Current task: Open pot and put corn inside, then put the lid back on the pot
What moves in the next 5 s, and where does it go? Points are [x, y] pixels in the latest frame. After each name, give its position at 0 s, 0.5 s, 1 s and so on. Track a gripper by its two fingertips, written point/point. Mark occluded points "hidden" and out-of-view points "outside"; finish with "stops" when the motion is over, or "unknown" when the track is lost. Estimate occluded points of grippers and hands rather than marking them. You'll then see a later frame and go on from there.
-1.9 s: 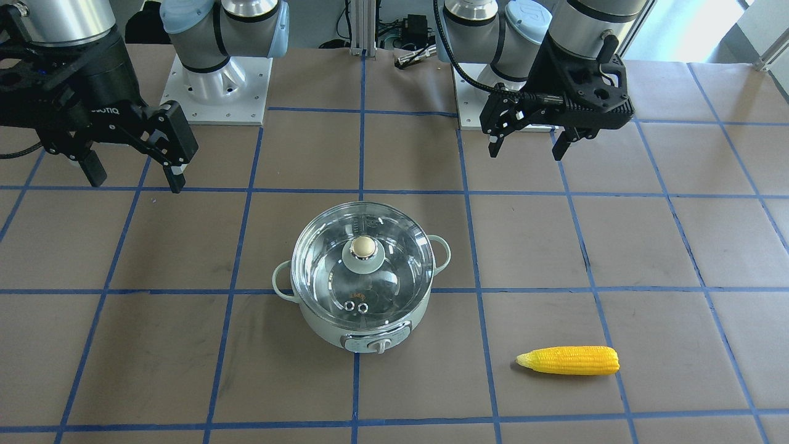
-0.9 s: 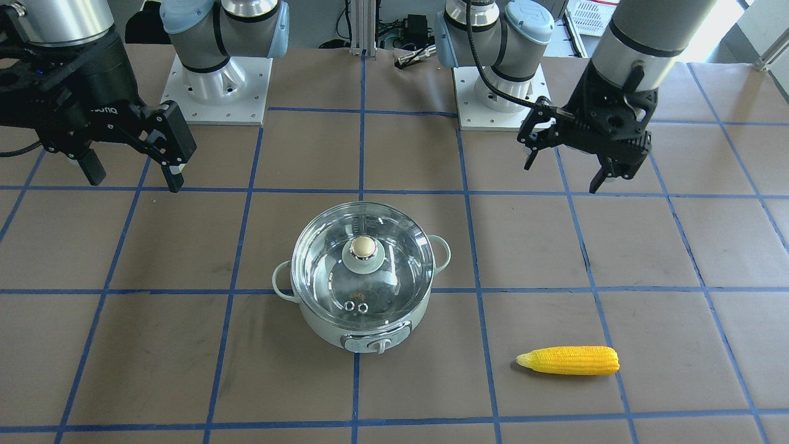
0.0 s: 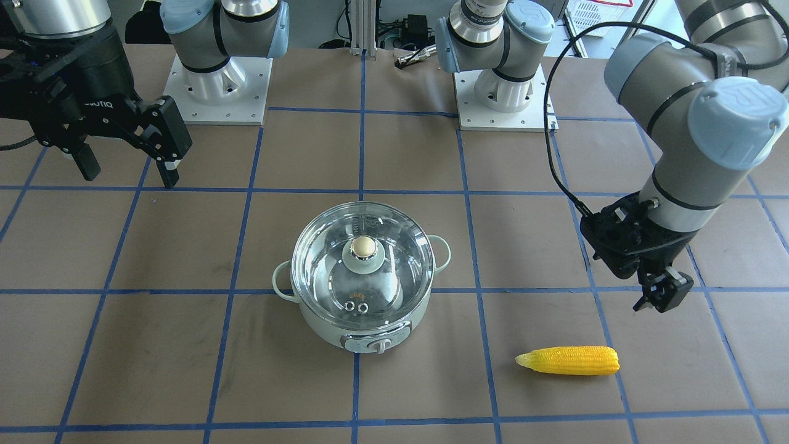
yellow corn cob: [570, 360] [570, 360] [570, 360] [570, 360] [570, 360] [570, 360] [577, 360] [584, 359] [593, 352] [602, 345] [592, 340]
robot's left gripper: [638, 304]/[599, 258] [619, 358]/[591, 309] [598, 380]/[579, 332] [588, 386]/[574, 338] [583, 386]/[571, 340] [579, 383]/[568, 337] [576, 381]/[568, 341] [595, 371]/[590, 349] [628, 363]/[621, 343] [627, 355]/[620, 337] [590, 353]/[586, 335]
robot's right gripper: [170, 187]/[96, 178] [171, 187]/[97, 178] [171, 184]/[96, 176] [174, 184]/[100, 176] [180, 187]/[106, 180] [216, 229]/[143, 228] [317, 286]/[250, 285] [380, 305]/[320, 306] [391, 280]/[335, 282] [387, 270]/[333, 271] [384, 267]/[331, 269]

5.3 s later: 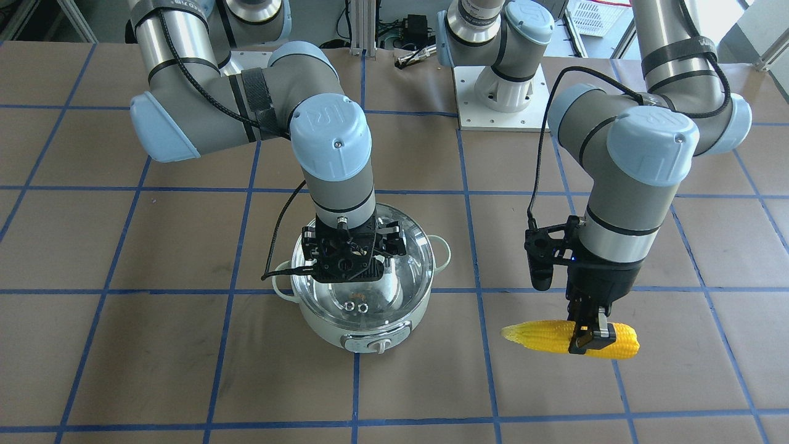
glass pot lid: [362, 263] [362, 263] [362, 262] [361, 262] [346, 253] [300, 241] [222, 230] [162, 222] [102, 214] [71, 210] [71, 210]
yellow corn cob: [572, 338] [565, 338] [560, 338] [557, 338] [535, 334] [492, 324] [438, 309] [409, 300] [381, 290] [365, 286] [364, 287]
robot's left gripper: [576, 351]/[572, 333] [567, 350]/[563, 332] [565, 350]/[561, 333] [562, 350]/[558, 332] [551, 349]/[548, 331] [497, 338]/[496, 321] [431, 318]/[430, 301] [375, 292]/[373, 277] [373, 288]/[371, 272] [376, 293]/[371, 252] [394, 281]/[384, 239]
robot's right gripper: [384, 266]/[331, 268] [383, 264]/[333, 265] [382, 262]/[339, 263] [376, 261]/[348, 262] [370, 247]/[341, 248] [321, 233]/[289, 232] [210, 214]/[176, 215] [126, 199]/[89, 201] [90, 196]/[53, 198] [80, 196]/[43, 198] [81, 196]/[44, 198]

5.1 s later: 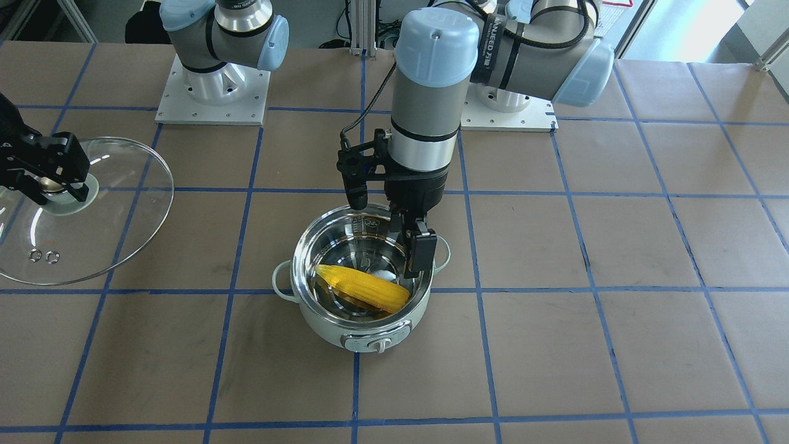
glass pot lid: [71, 210] [71, 210] [70, 209] [73, 207] [97, 207] [203, 232] [297, 253] [336, 255] [375, 257] [368, 257] [365, 257]
robot's left gripper: [409, 277]/[396, 235] [481, 269]/[441, 232] [508, 250]/[449, 230] [557, 225]/[497, 221] [576, 194]/[517, 195] [574, 182]/[514, 183] [573, 182]/[514, 183] [571, 186]/[512, 186] [571, 185]/[512, 185] [571, 188]/[512, 189] [569, 193]/[510, 194]
robot's right gripper: [81, 196]/[44, 198] [81, 196]/[44, 198] [81, 196]/[44, 198] [78, 195]/[41, 197] [98, 192]/[61, 193] [201, 221]/[166, 223] [314, 245]/[282, 247] [378, 249]/[348, 251] [386, 255]/[357, 258] [376, 256]/[348, 257] [376, 257]/[349, 258]

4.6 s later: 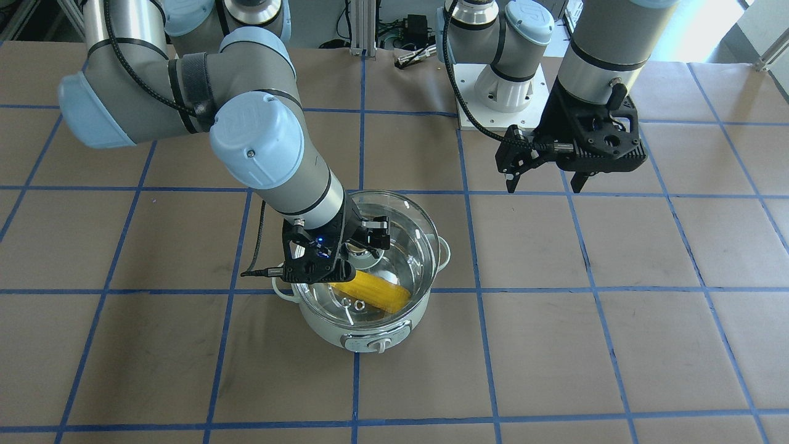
robot's right gripper: [376, 256]/[348, 257] [376, 257]/[348, 258] [374, 255]/[347, 256] [373, 254]/[346, 254] [372, 254]/[345, 254] [374, 254]/[337, 254] [377, 251]/[327, 251] [313, 230]/[256, 231] [218, 161]/[151, 160] [215, 143]/[146, 137] [215, 147]/[145, 141]

